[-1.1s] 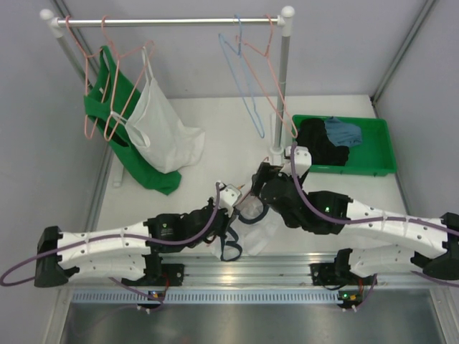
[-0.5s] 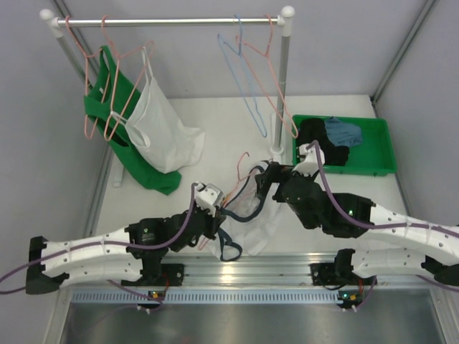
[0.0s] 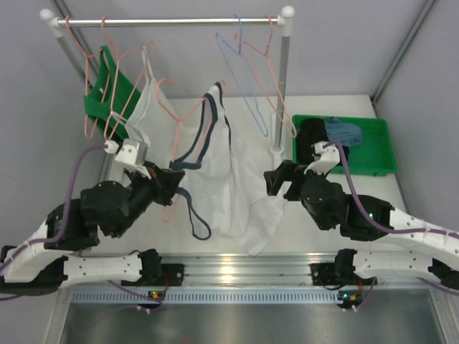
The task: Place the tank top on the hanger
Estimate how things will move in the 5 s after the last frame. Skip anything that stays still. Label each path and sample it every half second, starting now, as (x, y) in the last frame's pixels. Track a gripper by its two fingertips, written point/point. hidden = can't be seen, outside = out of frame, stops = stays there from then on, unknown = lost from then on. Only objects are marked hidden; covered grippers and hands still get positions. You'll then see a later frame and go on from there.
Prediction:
white tank top with navy trim: (229, 176) (217, 165) (219, 175) (209, 168) (203, 140) (192, 130) stops
pink wire hanger: (188, 140) (178, 120) (190, 129) (171, 108) (154, 77) (145, 66) (150, 74) (147, 77) (145, 79) stops
robot's left gripper: (183, 171)/(183, 171) (165, 143)/(166, 143) (182, 154)/(182, 155) (168, 130)/(169, 130) (153, 101)/(154, 101) (146, 89)/(146, 89) (152, 98)/(153, 98) (143, 98)/(152, 97) (130, 98)/(143, 96) (165, 129)/(181, 130) (207, 199)/(220, 202)
robot's right gripper: (266, 172)/(294, 173) (266, 167)/(295, 166) (264, 169)/(292, 168) (266, 173)/(294, 171) (263, 174)/(292, 171) (263, 174)/(291, 172) (262, 175)/(291, 172) (262, 175)/(291, 172) (261, 177)/(290, 174) (268, 183)/(296, 180) (274, 198)/(302, 196)

